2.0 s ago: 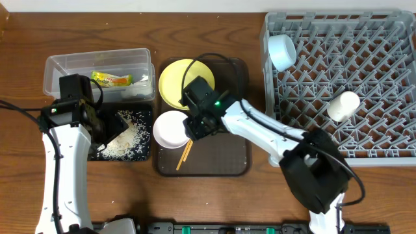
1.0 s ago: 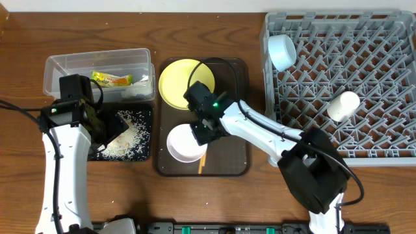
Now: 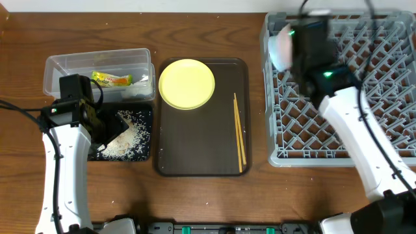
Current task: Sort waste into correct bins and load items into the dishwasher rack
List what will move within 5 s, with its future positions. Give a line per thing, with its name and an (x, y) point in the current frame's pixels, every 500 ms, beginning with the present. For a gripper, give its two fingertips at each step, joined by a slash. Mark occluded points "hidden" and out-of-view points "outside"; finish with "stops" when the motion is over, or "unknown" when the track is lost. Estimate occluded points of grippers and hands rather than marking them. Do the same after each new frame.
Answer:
pink bowl: (291, 44) hidden (359, 15) (343, 23) (330, 31) (317, 39) (315, 44) stops
robot's right gripper: (325, 40)/(325, 40) outside (369, 15)/(369, 15) (352, 21)/(352, 21) (341, 33)/(341, 33) (320, 54)/(337, 51) (269, 76)/(288, 73) (228, 118)/(239, 116) (227, 135)/(238, 134) (229, 137)/(240, 136) (231, 142)/(242, 140)

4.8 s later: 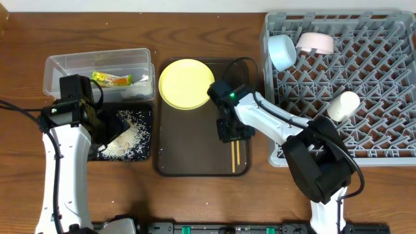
wooden chopstick: (233, 136) (234, 136) (233, 136) (229, 136) (231, 132) (267, 106) (285, 112) (282, 122) stops
robot's right gripper: (228, 140)/(239, 138) (230, 135)/(243, 134) (223, 139)/(235, 137) (225, 141)/(232, 140) (232, 138)/(232, 138) (268, 97)/(268, 97) (283, 112)/(285, 112) (273, 99)/(284, 99) (234, 113)/(245, 111) (232, 133)/(241, 132) (240, 131)/(240, 131)

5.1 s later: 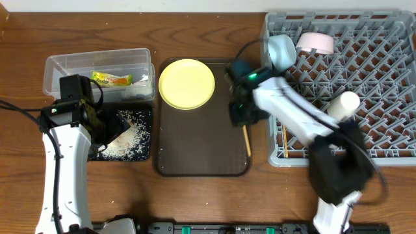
wooden chopstick: (243, 121) (283, 99) (279, 109) (280, 112) stops
yellow plate: (187, 84) (187, 84) (187, 84) (187, 84) (187, 84) (188, 86) (194, 94) (246, 74) (293, 69) (303, 82) (307, 87)
robot's right gripper: (244, 121)/(244, 121) (284, 98)/(284, 98) (278, 109)/(285, 109) (267, 89)/(277, 88) (211, 75)/(227, 72) (208, 83)/(218, 83) (223, 89)/(223, 89) (278, 60)/(278, 60) (348, 59)/(348, 59) (340, 68)/(340, 68) (314, 71)/(339, 70)

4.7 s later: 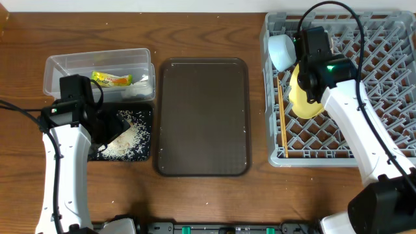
robot's left gripper: (95, 150)/(121, 128) (96, 148)/(121, 127) (118, 148)/(149, 138) (113, 150)/(145, 143) (107, 154)/(141, 148) (107, 154)/(141, 147) (107, 154)/(141, 148) (107, 154)/(141, 148) (107, 154)/(141, 148) (107, 154)/(141, 148) (110, 157)/(142, 151)
robot's right gripper: (330, 71)/(332, 71) (322, 73)/(350, 75) (302, 102)/(337, 108) (299, 127)/(332, 132) (300, 150)/(333, 155) (301, 152)/(335, 157) (305, 137)/(342, 136) (301, 133)/(337, 131) stops

